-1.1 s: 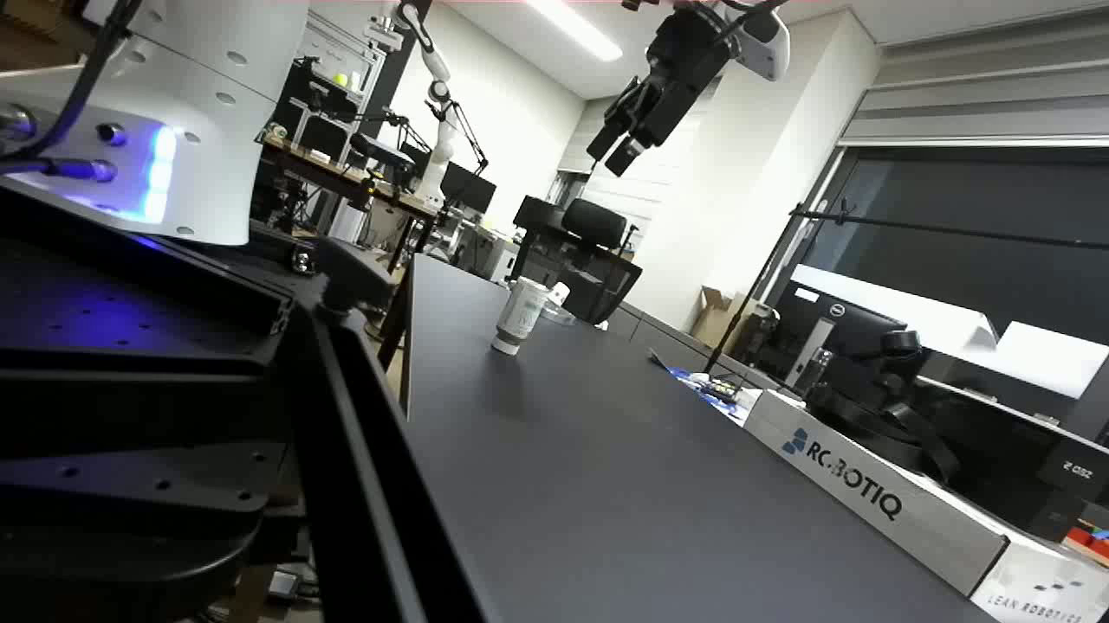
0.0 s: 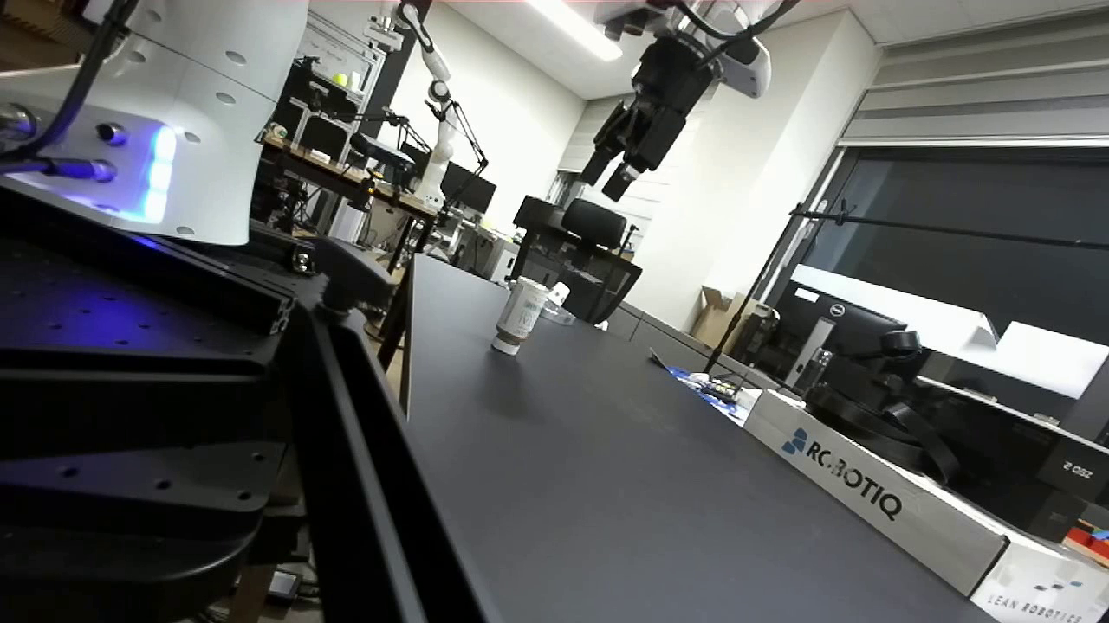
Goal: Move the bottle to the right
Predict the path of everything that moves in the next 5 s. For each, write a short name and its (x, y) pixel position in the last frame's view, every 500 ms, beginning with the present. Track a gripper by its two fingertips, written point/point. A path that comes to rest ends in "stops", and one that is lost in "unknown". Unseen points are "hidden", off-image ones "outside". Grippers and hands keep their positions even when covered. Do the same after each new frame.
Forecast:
small white bottle: (520, 315) (520, 315) (520, 315) (520, 315) (520, 314) (529, 292) (535, 254) (554, 251) (600, 276) (694, 333) (781, 418)
black robot gripper: (586, 182)/(610, 197) (555, 217)/(581, 232) (524, 253)/(551, 267) (510, 278)/(538, 296) (509, 290)/(534, 305) (517, 268)/(542, 282) (522, 232)/(548, 243) (542, 229)/(568, 239) (589, 253)/(615, 265) (677, 312)/(710, 324) (758, 392)/(796, 409)

